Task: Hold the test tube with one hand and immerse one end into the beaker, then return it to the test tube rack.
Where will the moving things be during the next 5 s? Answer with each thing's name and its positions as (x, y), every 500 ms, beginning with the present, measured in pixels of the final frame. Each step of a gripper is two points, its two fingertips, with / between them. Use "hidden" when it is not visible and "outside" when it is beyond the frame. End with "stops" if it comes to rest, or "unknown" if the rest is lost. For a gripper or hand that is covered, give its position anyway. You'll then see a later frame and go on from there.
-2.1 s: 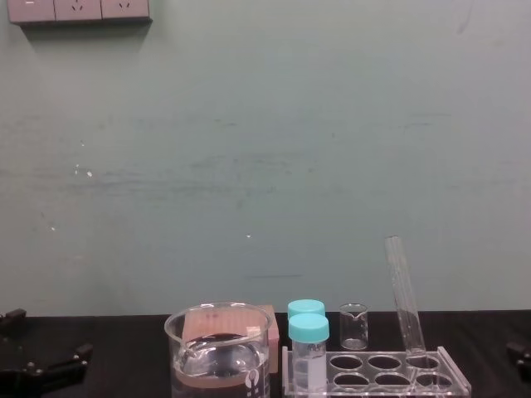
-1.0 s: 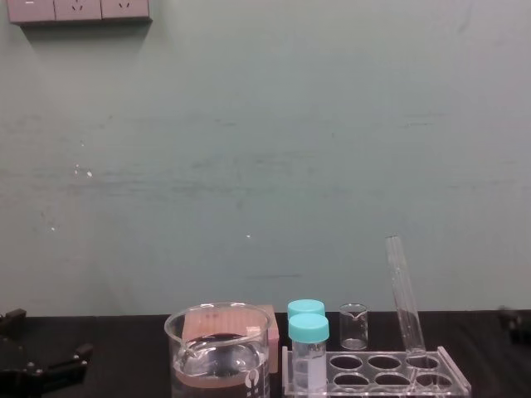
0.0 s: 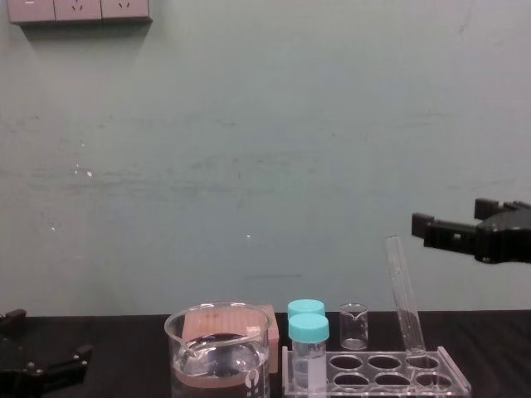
glass test tube: (412, 328) (412, 328) (412, 328) (412, 328) (412, 328) (413, 328) (414, 327) (414, 315) (415, 271) (419, 185) (431, 107)
right gripper: (417, 225)/(480, 209) (402, 260)/(461, 242) (385, 282)/(442, 263) (371, 283)/(425, 265) (375, 282)/(421, 266) (388, 278)/(410, 269) (392, 276)/(409, 269) (395, 261)/(412, 255) (400, 216)/(417, 210) (409, 136)/(427, 131) (423, 50)/(442, 46)

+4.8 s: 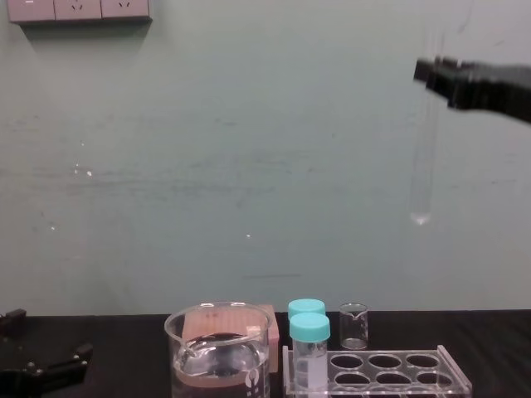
glass test tube: (428, 124) (434, 81) (434, 89) (431, 100) (431, 111) (351, 136) (246, 145) (241, 197) (231, 227) (223, 249) (221, 270)
right gripper: (420, 70)/(438, 66) (429, 19)/(448, 16) (427, 30)/(447, 26) (423, 42)/(443, 38) (422, 57)/(441, 53) (347, 80)/(364, 77) (239, 85)/(257, 81) (230, 139)/(246, 133) (219, 170)/(234, 164) (211, 193)/(226, 186) (209, 213)/(223, 206)

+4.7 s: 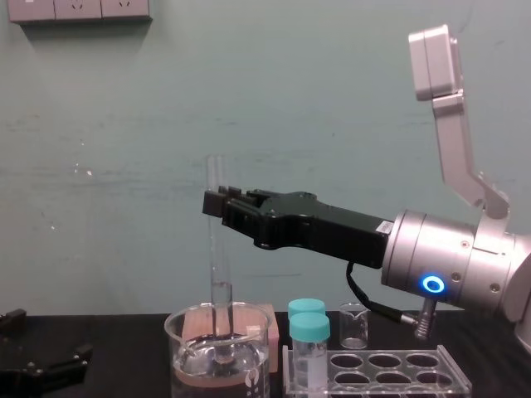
glass test tube: (220, 260) (222, 277) (224, 289) (225, 293) (227, 293) (228, 293) (227, 292) (226, 291) (224, 291) stops
right gripper: (208, 203)/(223, 197) (209, 219)/(224, 212) (210, 231)/(224, 223) (211, 235)/(225, 227) (212, 235)/(227, 228) (214, 235)/(228, 228) (213, 234)/(227, 227) (212, 232)/(226, 225) (210, 232)/(224, 225) stops

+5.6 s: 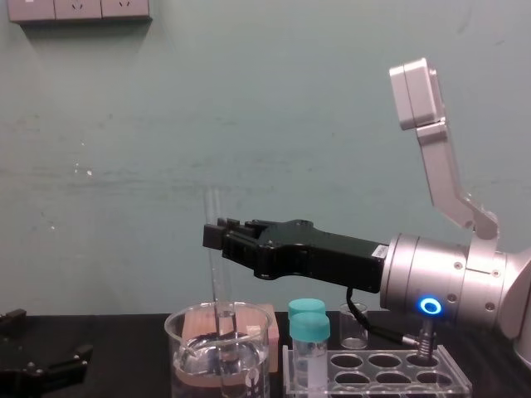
glass test tube: (222, 294) (223, 294) (223, 293) (224, 275) (231, 185) (289, 92) (383, 118) (435, 196) (436, 226) (436, 250) (431, 265)
right gripper: (208, 236)/(222, 228) (208, 235)/(223, 228) (209, 235)/(223, 228) (210, 217)/(225, 210) (222, 127)/(237, 121) (284, 28)/(302, 23) (378, 55)/(397, 49) (425, 139)/(443, 133) (427, 170)/(445, 164) (428, 194)/(446, 189) (421, 210)/(439, 205)

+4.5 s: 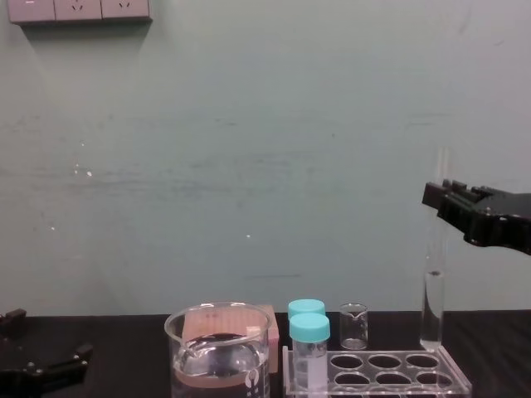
glass test tube: (436, 250) (431, 265) (426, 281) (425, 294) (420, 297) (418, 300) (421, 303) (421, 311) (421, 319) (420, 323) (418, 326)
right gripper: (428, 194)/(446, 189) (421, 210)/(439, 205) (415, 226)/(432, 220) (414, 239)/(430, 233) (409, 243)/(425, 238) (407, 245)/(423, 240) (409, 248)/(426, 243) (409, 257)/(426, 252) (409, 267)/(426, 261) (406, 271)/(428, 264) (400, 272)/(432, 263)

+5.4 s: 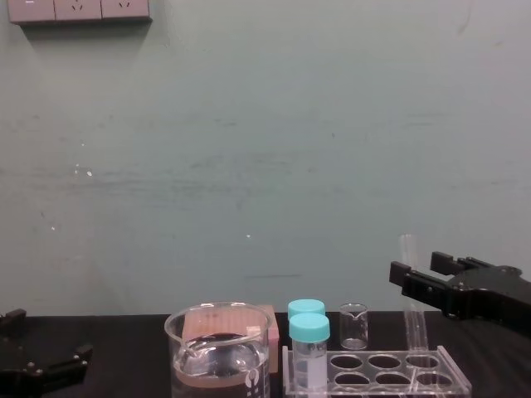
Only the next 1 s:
right gripper: (396, 273)/(436, 262) (413, 204)/(469, 194) (484, 214)/(520, 202)

